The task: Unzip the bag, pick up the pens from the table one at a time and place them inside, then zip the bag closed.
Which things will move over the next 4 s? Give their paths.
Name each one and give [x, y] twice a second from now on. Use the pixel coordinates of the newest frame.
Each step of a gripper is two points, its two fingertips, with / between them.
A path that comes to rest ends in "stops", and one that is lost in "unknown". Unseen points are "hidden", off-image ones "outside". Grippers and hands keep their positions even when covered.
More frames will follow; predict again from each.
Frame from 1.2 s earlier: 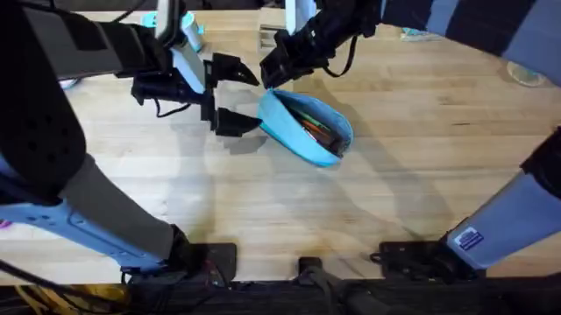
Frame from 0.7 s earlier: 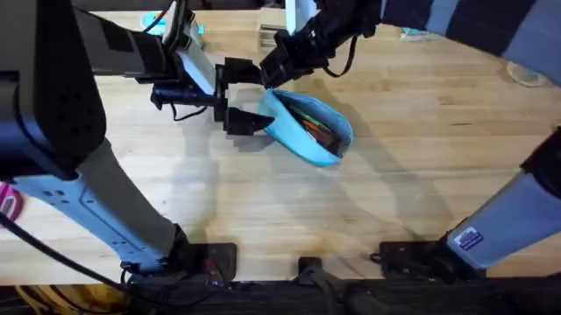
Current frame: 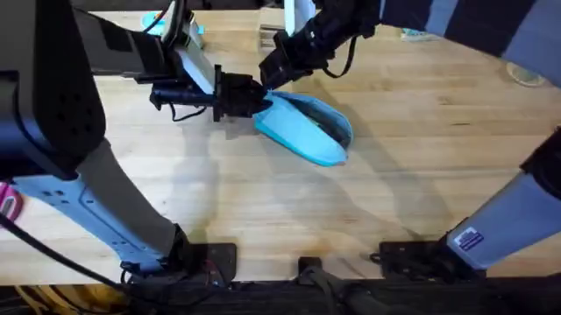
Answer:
robot's left gripper: [272, 98]/[272, 98] [272, 98]/[272, 99] [274, 97]/[274, 98] [274, 99]/[274, 99] [274, 100]/[274, 100] [275, 100]/[275, 100] [274, 100]/[274, 100] [274, 100]/[274, 100] [270, 86]/[273, 116]
robot's right gripper: [268, 84]/[268, 84] [284, 85]/[284, 85] [311, 95]/[311, 95] [352, 98]/[353, 98] [368, 125]/[368, 125] [362, 146]/[362, 146] [363, 114]/[384, 120] [360, 95]/[403, 109] [360, 95]/[402, 109]

